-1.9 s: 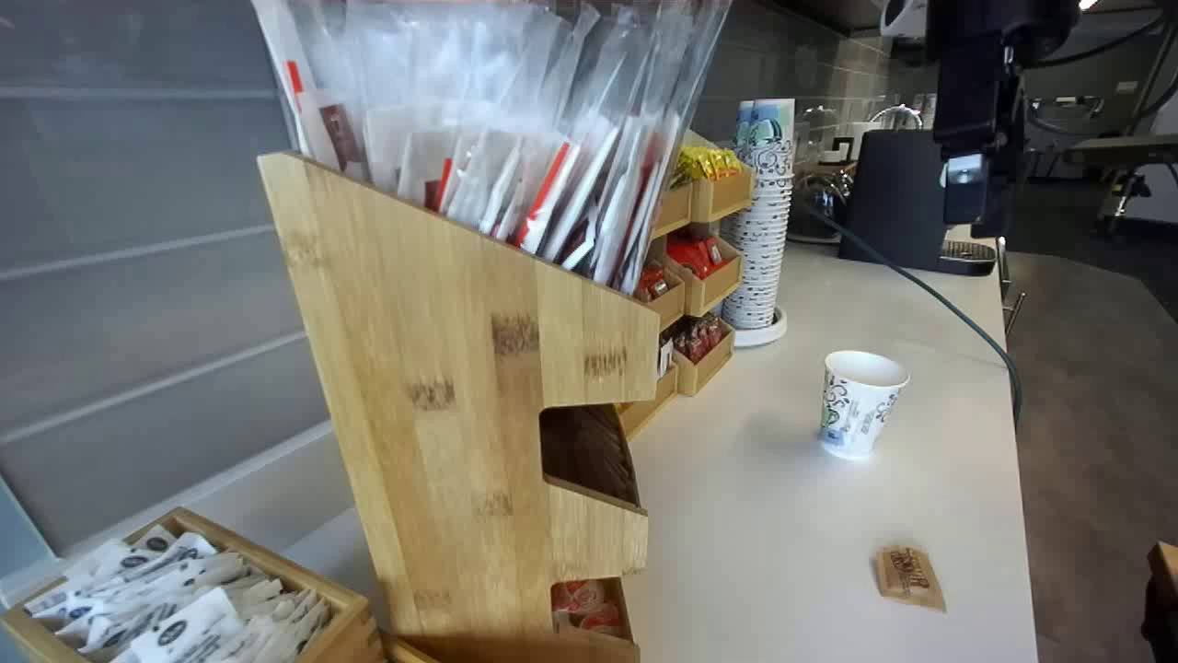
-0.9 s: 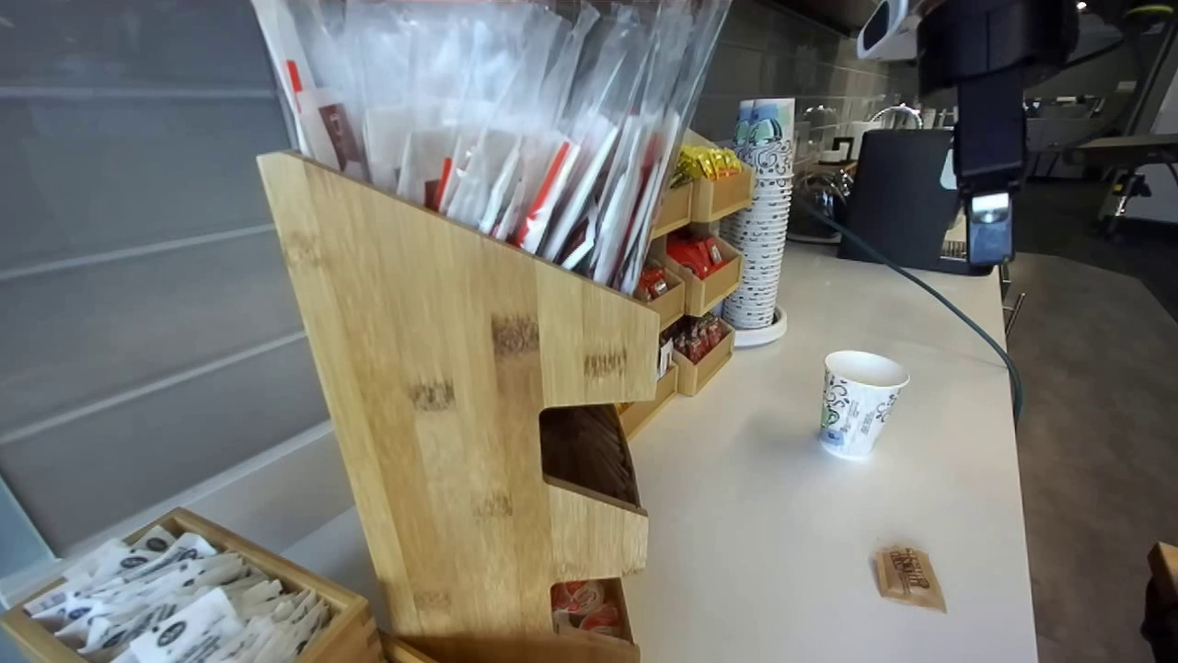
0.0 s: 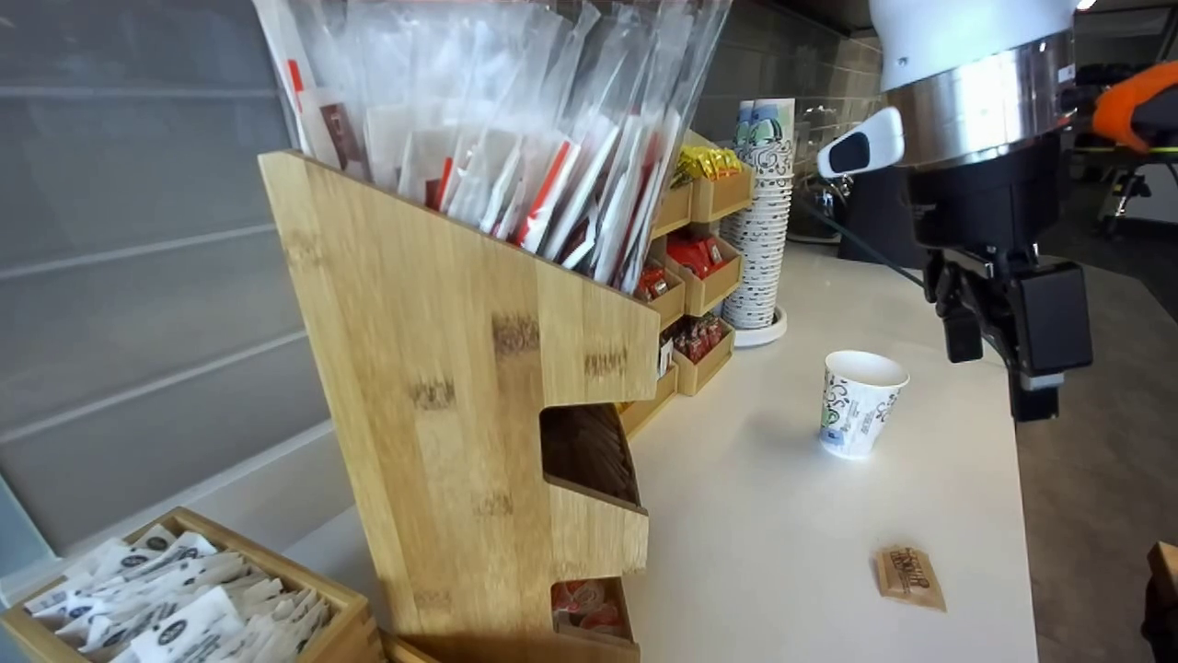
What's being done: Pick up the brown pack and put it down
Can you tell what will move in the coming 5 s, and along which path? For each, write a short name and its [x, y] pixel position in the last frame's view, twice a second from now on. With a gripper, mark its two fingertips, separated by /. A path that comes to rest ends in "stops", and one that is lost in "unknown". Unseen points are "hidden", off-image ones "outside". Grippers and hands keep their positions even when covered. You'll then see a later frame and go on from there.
gripper: [967, 358]/[1027, 413] [944, 395]/[999, 457] [927, 461]/[984, 541] [926, 492]/[974, 576] [907, 495]/[958, 580] [905, 493]/[961, 578] [895, 511]/[980, 595] [880, 530]/[982, 605] [869, 542]/[973, 610] stops

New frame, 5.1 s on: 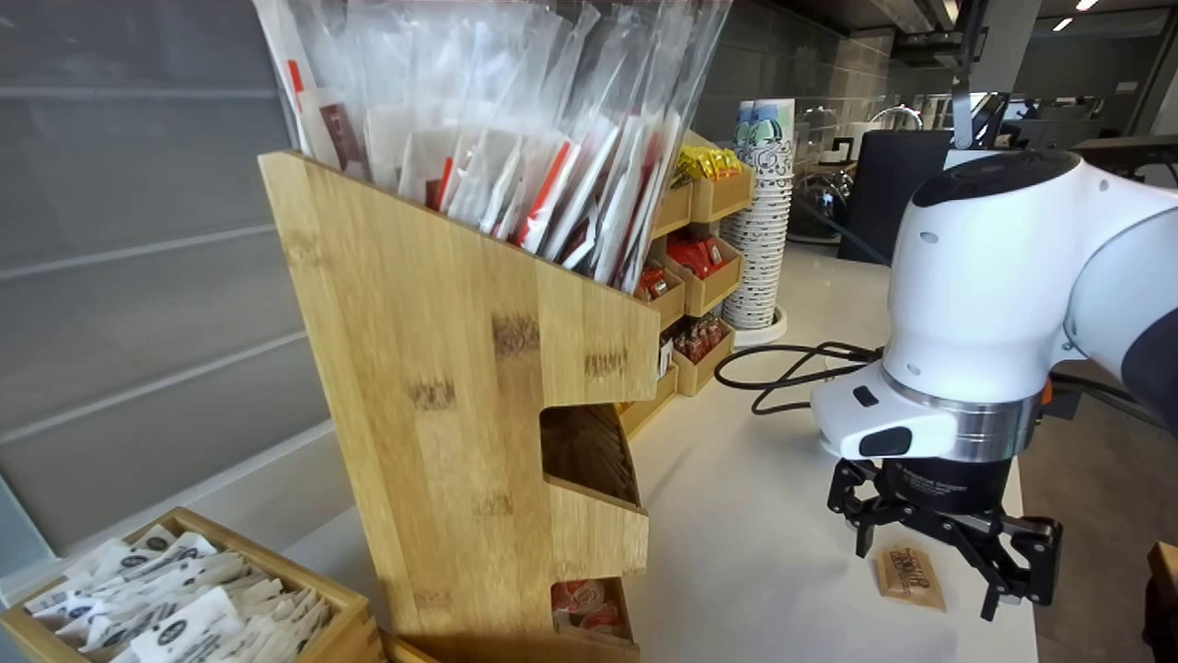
brown sugar packet: [909, 576] [909, 576] [902, 573] [893, 566] [889, 558] [873, 518] [868, 477] [860, 456] [852, 390] [853, 340] [858, 318]
gripper: [869, 550]/[982, 606] [862, 555]/[974, 596] [871, 568]/[923, 586] [880, 568]/[890, 571] [877, 560]/[886, 563] [864, 522]/[872, 526] [857, 469]/[865, 473] [850, 455]/[858, 460] [843, 391]/[849, 395] [842, 326]/[847, 331] [856, 315]/[860, 319]

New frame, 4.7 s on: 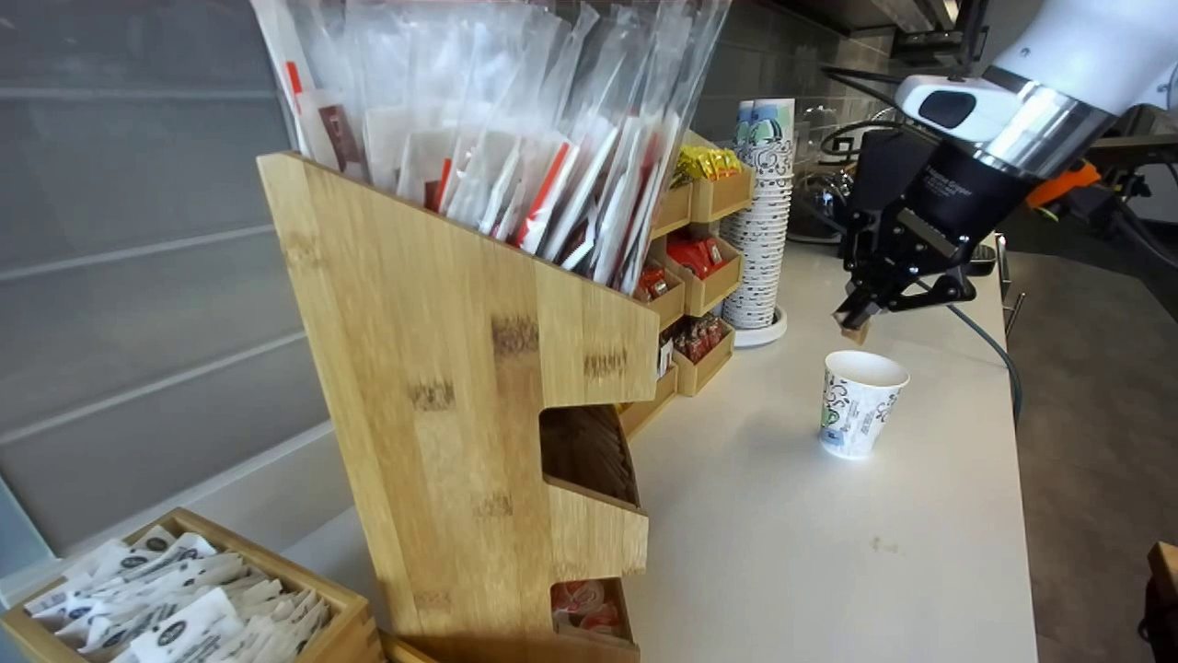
gripper: [844, 319]/[849, 324] [858, 308]/[861, 313] [856, 302]/[860, 306] [860, 302]/[863, 306] [848, 301]/[850, 305] [842, 308]/[844, 311] stops

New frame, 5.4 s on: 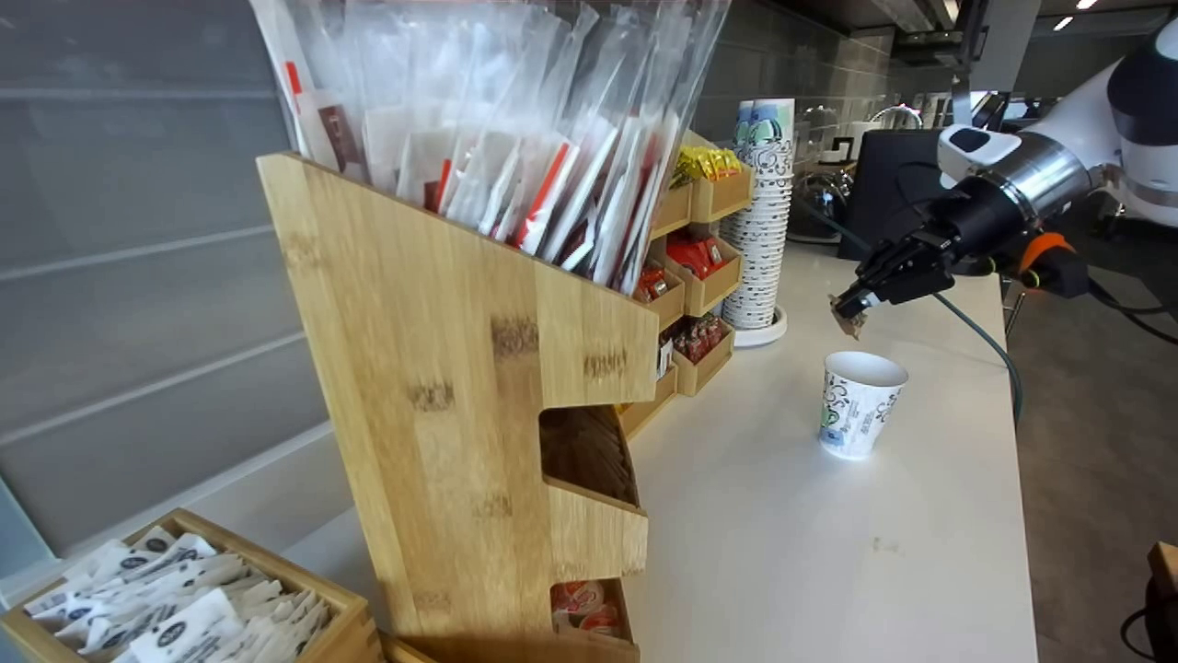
brown sugar packet: [847, 317] [855, 325] [864, 329] [867, 322] [864, 319] [862, 316] [864, 318] [875, 329] [899, 354] [913, 397] [926, 443]
gripper: [839, 313]/[841, 315] [846, 321]/[849, 323] [855, 326]/[858, 328] [859, 318]/[862, 320] [861, 310]/[864, 312] [854, 311]/[857, 313] [855, 316]/[859, 318] [866, 326]/[871, 329] [892, 354]/[898, 358] [908, 376]/[916, 381] [913, 433]/[922, 438]

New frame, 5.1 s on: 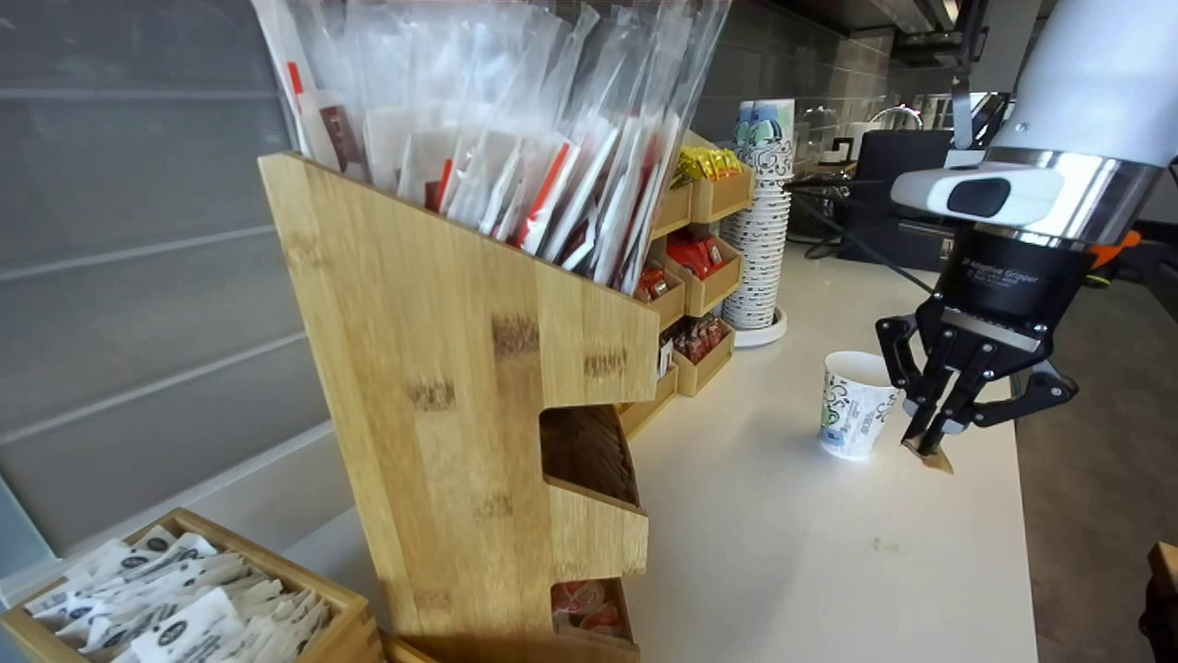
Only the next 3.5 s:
brown sugar packet: [928, 449] [899, 476] [871, 503] [844, 528] [821, 545] stops
gripper: [913, 441]/[922, 446] [896, 484]/[906, 489] [870, 515]/[884, 524] [836, 513]/[904, 554] [817, 509]/[919, 571] [814, 482]/[905, 544] [845, 414]/[930, 469] [885, 345]/[953, 395]

